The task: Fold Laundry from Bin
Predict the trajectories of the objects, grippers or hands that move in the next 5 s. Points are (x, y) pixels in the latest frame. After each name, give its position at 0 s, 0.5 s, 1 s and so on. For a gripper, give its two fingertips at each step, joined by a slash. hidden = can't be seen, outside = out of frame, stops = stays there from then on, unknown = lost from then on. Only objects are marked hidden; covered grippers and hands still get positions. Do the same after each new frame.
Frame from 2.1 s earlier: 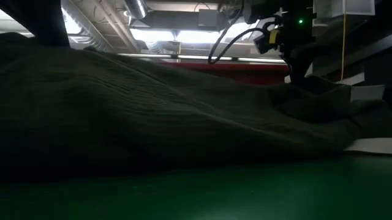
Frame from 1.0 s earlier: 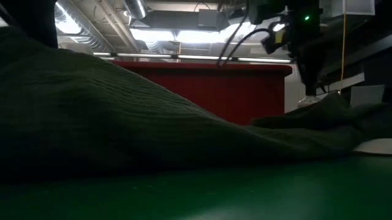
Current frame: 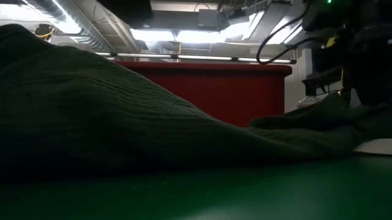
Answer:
dark green garment: (147, 121) (153, 126) (158, 128) (160, 131) stops
left gripper: outside outside (70, 123)/(86, 121) (45, 129)/(60, 126) (38, 130)/(54, 127) stops
right gripper: (363, 113)/(377, 113) (363, 114)/(373, 114) (375, 118)/(383, 118) (378, 119)/(386, 119) (377, 118)/(386, 118) (353, 96)/(359, 95) (284, 90)/(290, 88) (279, 117)/(288, 115) (272, 118)/(279, 117) (250, 113)/(255, 113) (239, 108)/(243, 110)

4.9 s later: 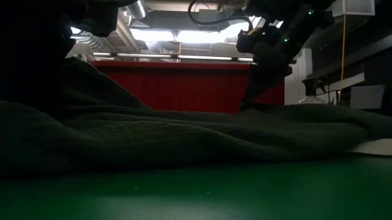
dark green garment: (160, 131) (158, 132) (156, 132) (154, 131) (153, 131) (153, 131) (153, 131) (153, 131) (153, 131) (152, 130) (148, 127)
left gripper: (39, 130)/(55, 127) (39, 130)/(55, 127) (40, 129)/(55, 126) (47, 107)/(63, 104) (71, 79)/(84, 77) (62, 78)/(73, 76) (61, 26)/(69, 24) (44, 41)/(52, 40) (35, 76)/(44, 76) (31, 82)/(38, 82) (31, 68)/(37, 68)
right gripper: (239, 109)/(243, 111) (240, 104)/(245, 106) (249, 90)/(255, 91) (273, 78)/(282, 78) (291, 71)/(305, 70) (306, 64)/(314, 62) (309, 64)/(320, 62) stops

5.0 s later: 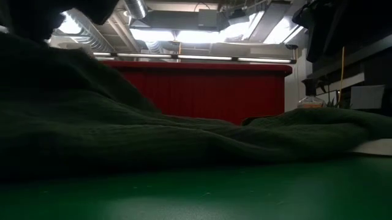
dark green garment: (148, 127) (176, 117) (242, 117) (266, 118) (266, 118) (268, 117) (269, 115) (271, 114) (273, 112) (274, 111) (276, 111)
left gripper: (31, 68)/(37, 68) (131, 60)/(138, 57) (236, 70)/(246, 68) (260, 70)/(265, 76) (262, 68)/(266, 73) (262, 68)/(266, 73) stops
right gripper: (308, 61)/(319, 60) (315, 46)/(326, 42) (316, 24)/(325, 22) (315, 23)/(322, 21) (334, 67)/(352, 62) (334, 81)/(350, 79) (335, 96)/(349, 97) (336, 110)/(348, 114) (319, 89)/(328, 93) (302, 69)/(307, 73) (297, 62)/(301, 66)

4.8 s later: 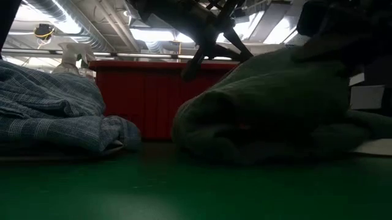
dark green garment: (276, 110) (277, 112) (279, 117) (281, 123) (283, 128) (283, 128) (286, 129) (288, 131) (281, 132) (274, 133) (273, 133)
left gripper: (262, 67)/(266, 71) (258, 66)/(261, 71) (255, 65)/(260, 65) (252, 63)/(259, 57) (253, 59)/(263, 46) (261, 89)/(269, 79) (251, 142)/(261, 138) (242, 162)/(252, 160) (218, 158)/(228, 155) (188, 95)/(197, 76) (186, 90)/(204, 62)
right gripper: (292, 56)/(295, 61) (305, 69)/(308, 74) (316, 83)/(320, 87) (326, 97)/(332, 100) (334, 108)/(341, 110) (334, 108)/(341, 110) (341, 111)/(349, 112) (349, 112)/(358, 114) (360, 113)/(371, 115) (367, 102)/(382, 107) (343, 74)/(361, 80)

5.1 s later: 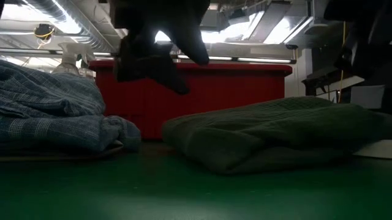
dark green garment: (273, 133) (273, 133) (273, 133) (242, 128) (211, 124) (183, 117) (157, 107) (145, 108) (148, 111) (159, 105) (169, 99)
folded cream cloth: (338, 147) (338, 147) (337, 147) (333, 147) (328, 146) (321, 146) (311, 146) (310, 146) (313, 147) (315, 147) (317, 147)
left gripper: (187, 92)/(207, 64) (181, 131)/(208, 103) (178, 153)/(207, 125) (145, 133)/(165, 112) (113, 113)/(123, 98) (83, 95)/(88, 85) (56, 80)/(62, 71) (50, 75)/(56, 66) (58, 68)/(64, 60) (69, 53)/(76, 45) (80, 37)/(87, 30)
right gripper: (337, 67)/(355, 73) (334, 65)/(353, 73) (330, 62)/(349, 73) (331, 61)/(349, 71) (331, 59)/(348, 70) (338, 74)/(354, 83) (352, 115)/(369, 119) (357, 134)/(373, 136) (339, 126)/(352, 128) (298, 103)/(307, 99) (257, 79)/(261, 70)

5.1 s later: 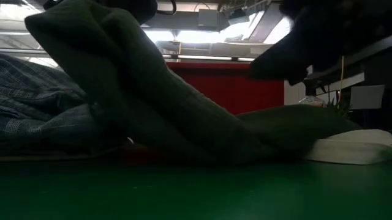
dark green garment: (171, 98) (189, 97) (207, 95) (222, 93) (239, 92) (257, 97) (272, 105) (287, 113) (287, 116) stops
left gripper: (83, 34)/(89, 28) (113, 25)/(119, 19) (144, 16)/(150, 10) (180, 12)/(186, 6) (224, 18)/(229, 12) (258, 33)/(262, 27) (285, 53)/(288, 46) (312, 72)/(314, 66) (305, 87)/(306, 77) (300, 88)/(304, 71) (295, 63)/(299, 49)
right gripper: (249, 75)/(252, 64) (242, 82)/(247, 79) (234, 90)/(241, 93) (248, 78)/(254, 82) (281, 52)/(286, 55) (299, 40)/(305, 43) (305, 39)/(312, 40) (311, 37)/(318, 38) (315, 37)/(322, 37) (330, 45)/(339, 42) (336, 53)/(344, 45)

